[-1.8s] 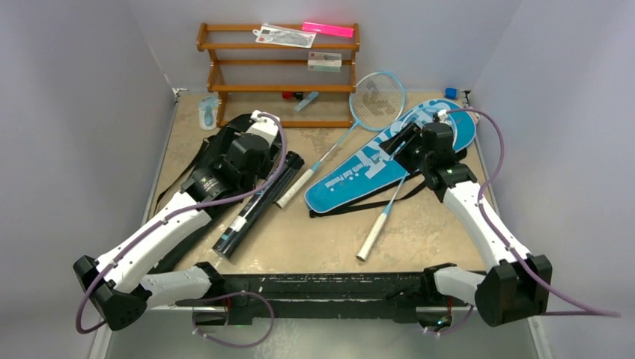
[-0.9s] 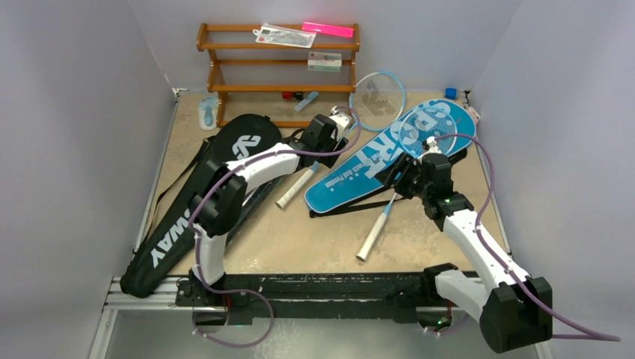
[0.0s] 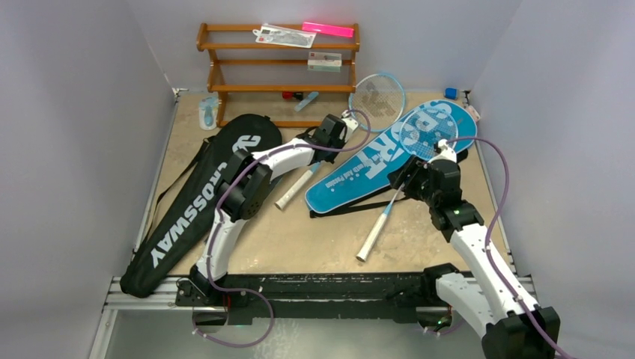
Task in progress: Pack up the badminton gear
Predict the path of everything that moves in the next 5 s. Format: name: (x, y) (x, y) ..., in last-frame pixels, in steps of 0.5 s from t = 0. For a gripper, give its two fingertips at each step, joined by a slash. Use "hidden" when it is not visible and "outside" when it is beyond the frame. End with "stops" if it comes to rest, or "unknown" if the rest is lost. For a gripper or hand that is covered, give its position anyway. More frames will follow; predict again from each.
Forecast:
blue racket bag: (399, 155) (399, 156) (400, 157) (402, 159) (403, 159) (404, 159) (407, 156) (410, 152) (411, 150) stops
blue badminton racket: (405, 178) (406, 178) (407, 178) (409, 177) (411, 195) (413, 214) (411, 223) (412, 231) stops
blue badminton racket: (343, 139) (333, 146) stops
robot's left gripper: (330, 152)/(331, 153) (321, 159)/(322, 160) (316, 151)/(327, 159) (342, 153)/(351, 164) (365, 180)/(370, 196) (367, 188)/(372, 203) (370, 192)/(371, 193) (369, 181)/(370, 182) (367, 171)/(375, 187) (366, 171)/(375, 188) (371, 177)/(372, 179)
robot's right gripper: (390, 175)/(405, 181) (407, 183)/(418, 192) (401, 179)/(407, 185) (403, 182)/(403, 182) (414, 188)/(414, 188) (408, 217)/(408, 217) (406, 230)/(406, 230) (411, 228)/(411, 228) stops

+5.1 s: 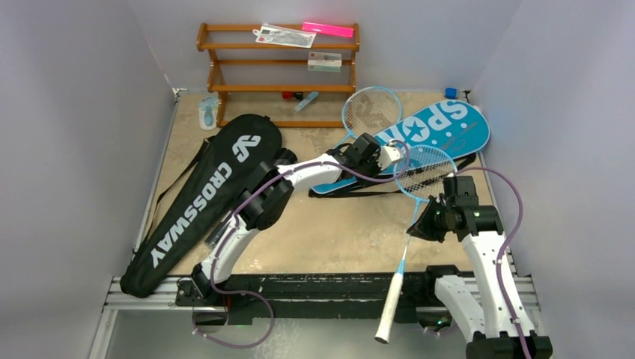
blue racket bag: (410, 146) (410, 144) (410, 142) (409, 140) (401, 147) (390, 160) (381, 172) (381, 176) (383, 165) (383, 160) (383, 158)
blue badminton racket: (411, 233) (407, 237) (406, 244) (408, 254) (404, 238) (400, 213) (395, 192) (393, 185) (394, 176) stops
robot's left gripper: (370, 176)/(371, 177) (371, 169)/(371, 170) (370, 158)/(371, 159) (371, 148)/(372, 149) (368, 161)/(369, 162) (374, 173)/(374, 173) (361, 191)/(362, 192) (368, 198)/(369, 199) (362, 220)/(363, 221) (341, 198)/(353, 211) (328, 191)/(340, 210)
robot's right gripper: (410, 231)/(410, 231) (405, 236)/(405, 236) (403, 245)/(403, 245) (406, 256)/(406, 256) (404, 240)/(404, 240) (399, 213)/(399, 213) (395, 190)/(395, 190) (391, 180)/(391, 180) (390, 174)/(393, 179) (391, 173)/(393, 176) (390, 181)/(392, 184)

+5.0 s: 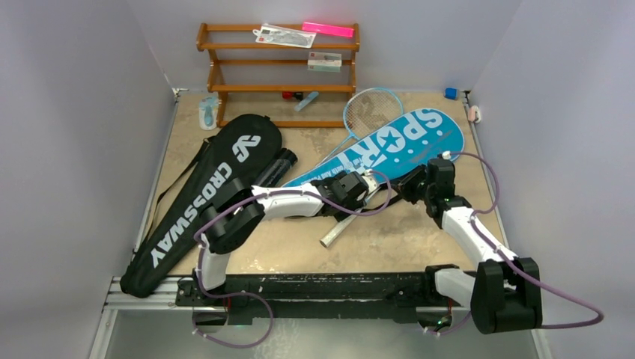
blue racket bag: (383, 158) (387, 159) (392, 161) (395, 168) (395, 173) (392, 175) (392, 176) (403, 186) (406, 189) (404, 184) (402, 183)
robot's left gripper: (328, 191)/(340, 209) (329, 188)/(330, 189) (345, 191)/(346, 192) (354, 202)/(355, 203) (358, 208)/(359, 209) (361, 210)/(362, 211) (364, 212)/(365, 213) (375, 209)/(375, 210) (369, 220)/(369, 220) (360, 215)/(363, 217) (323, 178)/(341, 190)
robot's right gripper: (390, 181)/(392, 184) (386, 193)/(388, 195) (368, 210)/(372, 215) (362, 224)/(370, 233) (360, 224)/(362, 228) (358, 219)/(361, 223) (358, 214)/(360, 217) (356, 209)/(359, 212) (368, 210)/(375, 220) stops

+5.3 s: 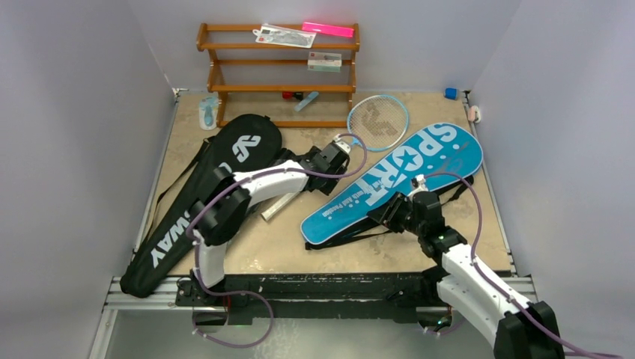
blue badminton racket: (338, 156) (338, 156) (344, 163) (350, 173) (355, 179) (359, 183) (372, 188) (391, 195) (407, 220) (423, 246) (425, 251)
robot's left gripper: (306, 171)/(324, 184) (313, 167)/(323, 175) (321, 172)/(322, 173) (332, 171)/(333, 172) (350, 193)/(351, 194) (352, 192)/(354, 193) (357, 195)/(358, 197) (345, 182)/(360, 199) (330, 186)/(350, 208) (349, 208)/(363, 234) (358, 205)/(371, 229)
robot's right gripper: (368, 213)/(374, 216) (369, 206)/(374, 209) (370, 198)/(376, 200) (361, 173)/(371, 181) (364, 165)/(370, 176) (372, 170)/(378, 181) (371, 180)/(371, 181) (384, 194)/(384, 194) (400, 227)/(400, 227) (413, 255)/(413, 255) (415, 258)/(415, 258)

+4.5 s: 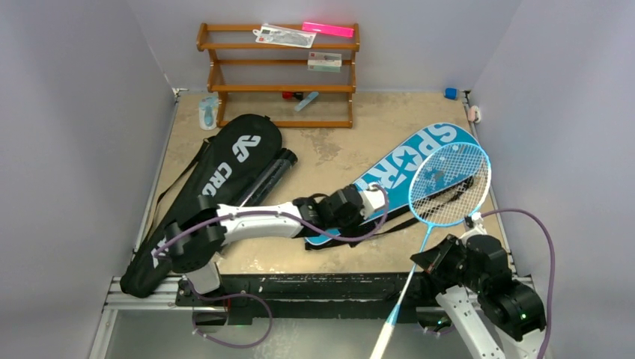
blue racket bag: (401, 182) (401, 182) (398, 180) (391, 171) (389, 167) (387, 159) (380, 167) (376, 178) (369, 188) (365, 195) (365, 193)
blue badminton racket: hidden hidden hidden hidden hidden hidden hidden (368, 180) (360, 191) (355, 198) hidden
blue badminton racket: (424, 248) (425, 251) (422, 252) (414, 256) (392, 265) (384, 271) (372, 250) (369, 219) (366, 207) (363, 198) (361, 195)
robot's left gripper: (351, 209)/(365, 235) (358, 204)/(371, 228) (364, 208)/(368, 214) (345, 191)/(346, 192) (346, 178)/(347, 178) (355, 157)/(356, 158) (347, 174)/(349, 174) (350, 188)/(351, 189) (345, 205)/(346, 206) (347, 222)/(348, 223) (351, 226)/(352, 227)
robot's right gripper: (414, 256)/(414, 256) (415, 258)/(415, 258) (415, 259)/(415, 259) (406, 259)/(406, 259) (383, 266)/(383, 266) (379, 268)/(379, 268) (367, 237)/(367, 237) (363, 214)/(363, 214) (361, 196)/(361, 196) (363, 184)/(363, 184) (363, 176)/(367, 179)

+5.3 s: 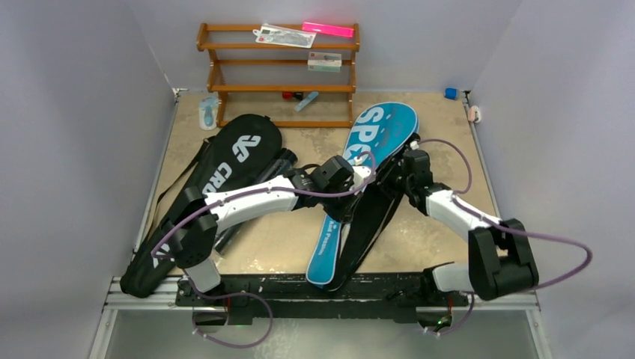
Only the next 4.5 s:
blue racket bag: (365, 188) (360, 184) (360, 184) (360, 184) (360, 184) (363, 188) (369, 193) (370, 195) (347, 201) (339, 207)
robot's left gripper: (349, 218)/(351, 221) (340, 207)/(342, 209) (332, 215)/(343, 231) (350, 216)/(353, 220) (352, 221)/(354, 223) (352, 201)/(362, 217) (362, 200)/(374, 218) (365, 208)/(367, 209) (337, 209)/(338, 210) (329, 211)/(330, 213)
robot's right gripper: (363, 179)/(371, 187) (387, 185)/(397, 194) (391, 183)/(402, 194) (387, 184)/(394, 192) (384, 181)/(388, 186) (390, 179)/(390, 179) (395, 184)/(395, 184) (395, 186)/(396, 186) (404, 169)/(414, 174) (406, 183)/(411, 185)

